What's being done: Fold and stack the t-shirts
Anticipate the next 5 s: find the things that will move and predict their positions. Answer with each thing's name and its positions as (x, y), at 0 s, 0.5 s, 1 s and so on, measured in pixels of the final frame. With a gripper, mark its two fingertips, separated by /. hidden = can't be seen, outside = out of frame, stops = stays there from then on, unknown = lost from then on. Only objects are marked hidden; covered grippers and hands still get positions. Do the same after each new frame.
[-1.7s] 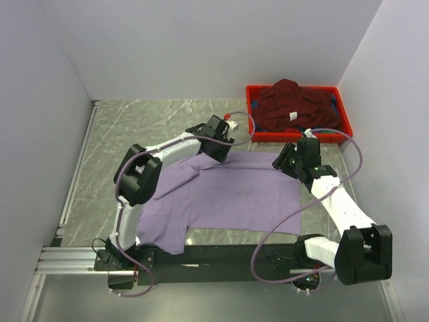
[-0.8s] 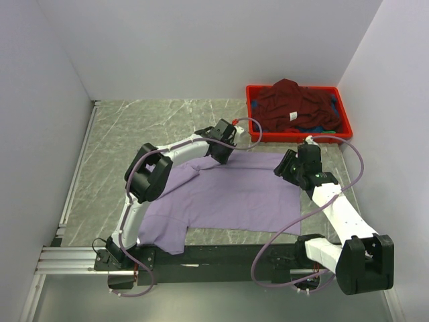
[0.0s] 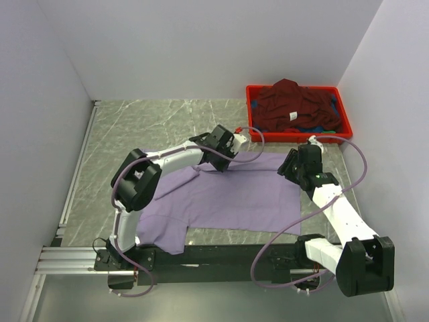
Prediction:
robot's left gripper: (227, 169)/(227, 169) (223, 179)/(229, 187) (222, 168)/(233, 178) (172, 157)/(187, 156) (146, 166)/(160, 160) (147, 155)/(156, 151) (145, 160)/(155, 155) stops
robot's right gripper: (280, 169)/(289, 174) (283, 168)/(292, 174) (277, 165)/(285, 171) (288, 170)/(294, 177) (300, 168)/(306, 175) (293, 176)/(298, 182) (291, 176)/(295, 182) (292, 176)/(297, 181) (291, 174)/(294, 179) (293, 178)/(293, 178) (298, 175)/(298, 175)

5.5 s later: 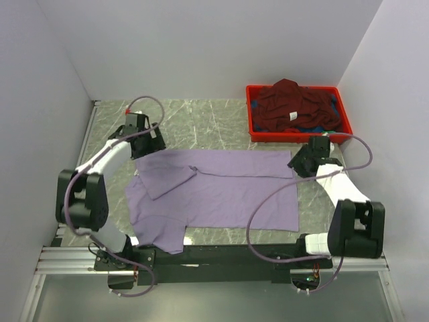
robot's left gripper: (145, 155)/(164, 148) (178, 171)/(197, 176) (179, 174)/(198, 180) (196, 190)/(213, 198) (180, 179)/(199, 182) (169, 186)/(189, 188) (169, 190)/(189, 192) (174, 184)/(194, 188) (175, 198)/(195, 202) (182, 203)/(202, 205) (154, 167)/(172, 160)
robot's right gripper: (290, 166)/(298, 173) (270, 159)/(279, 163) (267, 162)/(277, 166) (268, 163)/(278, 167) (267, 163)/(277, 167) (266, 162)/(275, 165) (264, 164)/(273, 167) (263, 164)/(272, 168) (263, 164)/(272, 168) (266, 164)/(274, 168) (283, 165)/(288, 171)

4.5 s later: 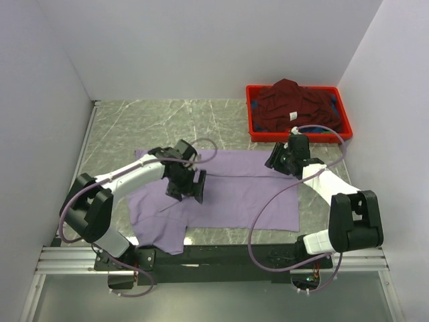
lavender t-shirt: (210, 193) (210, 193) (210, 185) (211, 180) stops
robot's left gripper: (182, 200)/(201, 201) (154, 167)/(172, 159) (155, 157)/(171, 148) (150, 158)/(167, 148) (131, 188)/(140, 182) (130, 201)/(136, 195) (131, 207)/(137, 202) (135, 205)/(137, 203) (136, 203)/(136, 203) (134, 198)/(134, 198) (134, 198)/(134, 198)
robot's right gripper: (267, 164)/(275, 167) (283, 166)/(288, 171) (282, 158)/(286, 164) (285, 154)/(290, 160) (273, 168)/(279, 172) (272, 173)/(278, 177) (270, 175)/(277, 178) (271, 177)/(277, 180) (281, 189)/(289, 193) (289, 204)/(295, 208) (292, 214)/(297, 220)

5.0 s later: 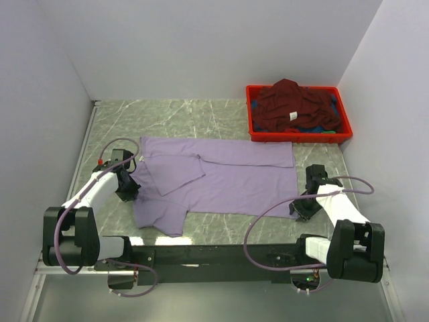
lavender t-shirt: (211, 180) (211, 180) (211, 176) (212, 166) (212, 164) (212, 164) (212, 164) (213, 164) stops
robot's left gripper: (134, 198)/(134, 198) (134, 198)/(134, 198) (131, 183)/(131, 183) (135, 164)/(135, 164) (139, 162)/(139, 162) (128, 171)/(142, 163) (145, 188)/(160, 182) (157, 185)/(157, 184) (163, 144)/(166, 143) (156, 143)/(173, 138) (145, 168)/(150, 164)
robot's right gripper: (292, 214)/(297, 219) (294, 216)/(294, 216) (297, 201)/(297, 201) (299, 182)/(299, 182) (295, 174)/(295, 174) (289, 167)/(296, 171) (274, 167)/(282, 171) (266, 168)/(274, 171) (265, 167)/(273, 170) (246, 169)/(251, 169) (227, 176)/(231, 176)

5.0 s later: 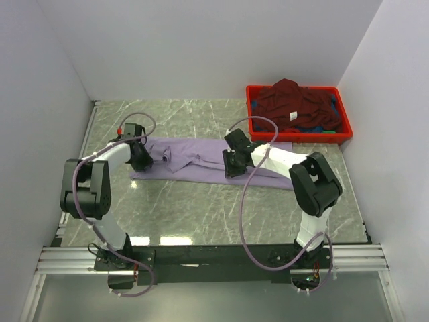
lavender t-shirt: (216, 162) (216, 162) (215, 163) (213, 164) (212, 167) (211, 170) stops
robot's left gripper: (145, 169)/(150, 166) (142, 170)/(147, 166) (141, 171)/(146, 167) (137, 176)/(143, 172) (128, 188)/(140, 180) (130, 178)/(143, 168) (140, 177)/(153, 167) (156, 178)/(166, 171) (163, 183)/(169, 179) (170, 179)/(170, 179) (177, 159)/(177, 159)
robot's right gripper: (226, 176)/(231, 176) (234, 166)/(239, 166) (261, 162)/(267, 163) (279, 181)/(284, 184) (283, 181)/(287, 185) (212, 172)/(214, 172) (195, 170)/(197, 170) (201, 165)/(203, 166) (209, 160)/(213, 160) (216, 164)/(219, 164) (219, 163)/(223, 163)

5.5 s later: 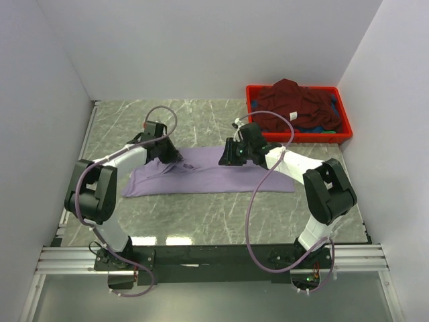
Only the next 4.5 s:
robot's left gripper: (182, 157)/(182, 157) (180, 168)/(190, 162) (148, 170)/(154, 164) (147, 178)/(154, 172) (145, 177)/(152, 172) (148, 168)/(148, 168) (148, 164)/(148, 164) (145, 152)/(145, 152) (146, 151)/(146, 151) (143, 154)/(143, 154)
robot's right gripper: (220, 163)/(223, 163) (212, 165)/(215, 166) (200, 164)/(203, 164) (196, 164)/(199, 164) (191, 163)/(194, 163) (187, 166)/(191, 165) (185, 164)/(187, 164) (187, 155)/(187, 155) (189, 151)/(189, 151) (186, 160)/(186, 160)

